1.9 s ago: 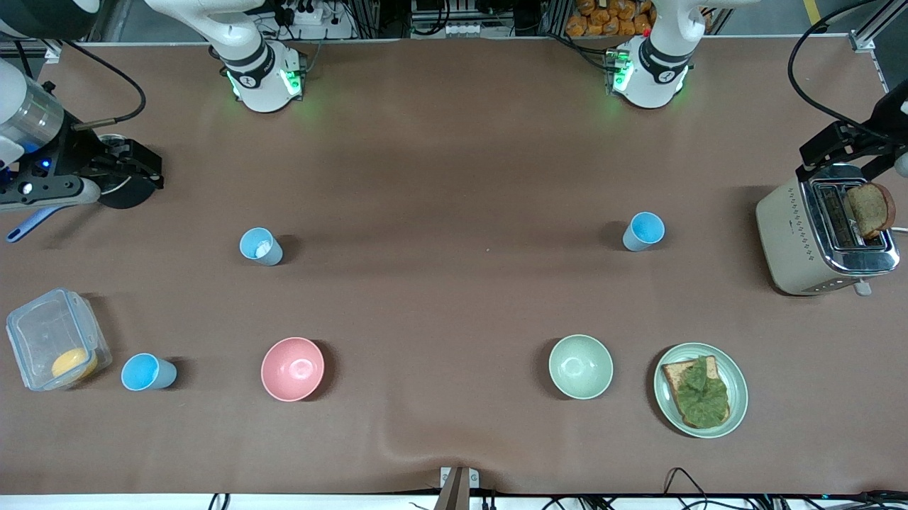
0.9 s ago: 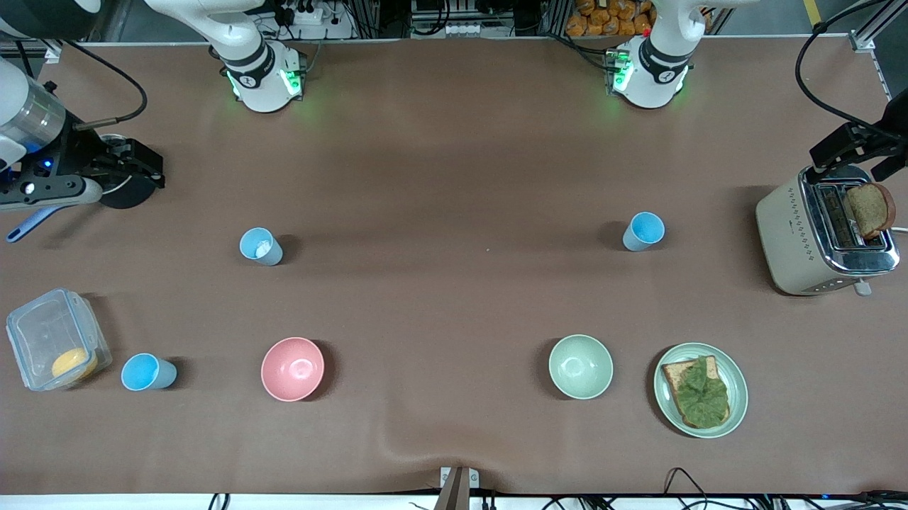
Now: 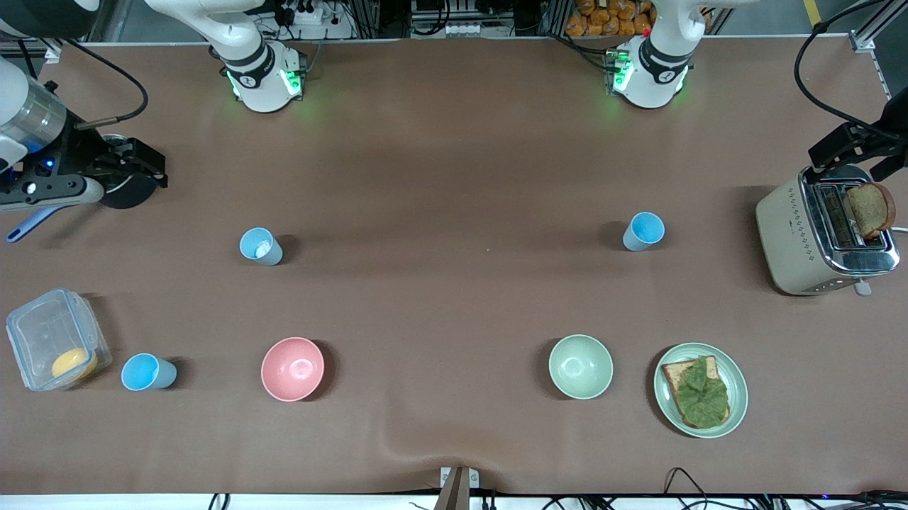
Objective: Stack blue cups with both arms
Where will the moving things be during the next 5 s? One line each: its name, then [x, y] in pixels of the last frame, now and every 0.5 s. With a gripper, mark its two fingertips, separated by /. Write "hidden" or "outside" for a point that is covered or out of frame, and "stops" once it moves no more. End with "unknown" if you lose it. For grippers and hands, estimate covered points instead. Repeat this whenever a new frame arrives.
robot's right gripper: [108, 190]/[164, 183] [108, 190]/[164, 182] [108, 190]/[164, 182] [108, 189]/[164, 182] [108, 189]/[164, 182] [108, 189]/[164, 182] [109, 193]/[164, 186] [174, 248]/[221, 241] [212, 270]/[252, 262] [213, 264]/[248, 251] [237, 257]/[258, 249]

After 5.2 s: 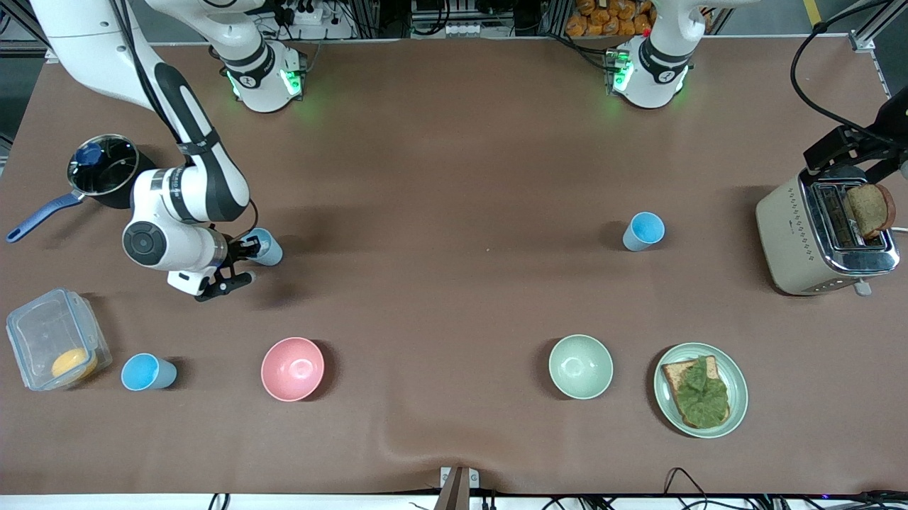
blue cup with white contents: [261, 246] [286, 246] [350, 244] [394, 241] [422, 239] [448, 237] stops
robot's left gripper: [806, 181]/[866, 178] [806, 181]/[866, 178] [806, 181]/[866, 178] [807, 182]/[868, 179] [807, 182]/[868, 179] [787, 193]/[845, 191] [758, 207]/[815, 207] [739, 225]/[792, 225] [687, 240]/[732, 242] [662, 242]/[702, 244] [651, 237]/[689, 239]
robot's right gripper: [243, 256]/[253, 252] [265, 255]/[266, 254] [337, 247]/[338, 246] [412, 241]/[414, 241] [433, 236]/[437, 236] [398, 224]/[430, 225] [257, 219]/[304, 223] [112, 228]/[159, 223] [121, 218]/[171, 213] [87, 202]/[140, 199] [84, 198]/[139, 194]

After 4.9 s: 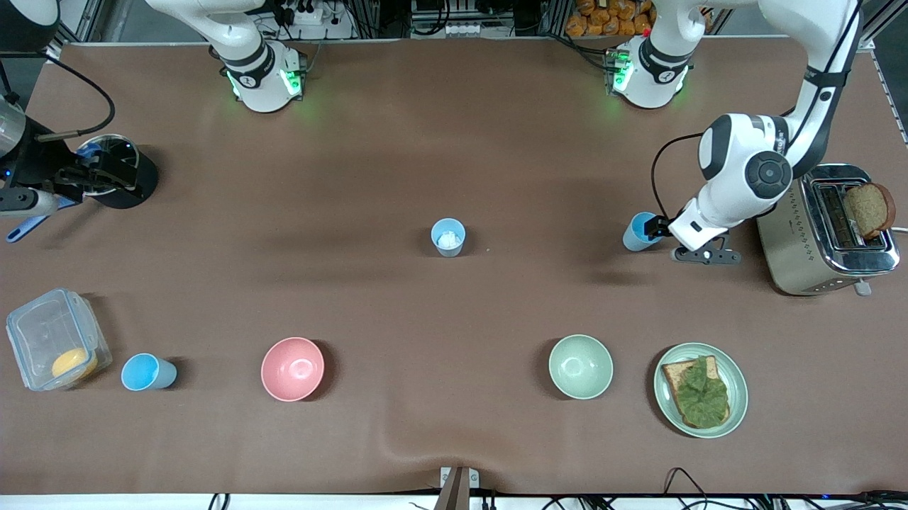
empty blue cup: [644, 231] [644, 231] [624, 232] [598, 234] [571, 235] [494, 217] [459, 215] [451, 221] [451, 226] stops
robot's left gripper: [652, 238]/[691, 240] [655, 236]/[679, 238] [665, 238]/[667, 238] [662, 242]/[663, 242] [591, 237]/[592, 237] [508, 211]/[509, 212] [476, 213]/[477, 213] [468, 216]/[469, 216] [471, 221]/[472, 221] stops

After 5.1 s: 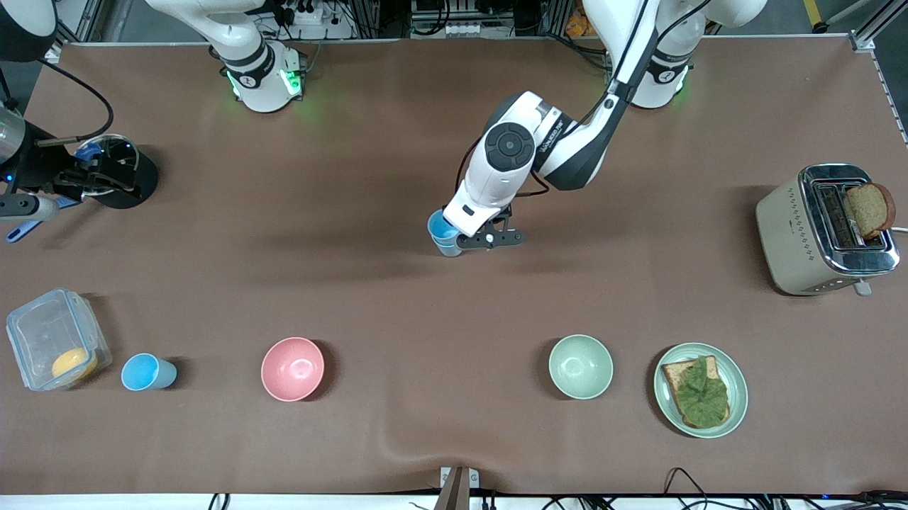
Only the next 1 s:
robot's left gripper: [462, 226]/[477, 225] [463, 237]/[500, 233] [609, 244]/[653, 235]

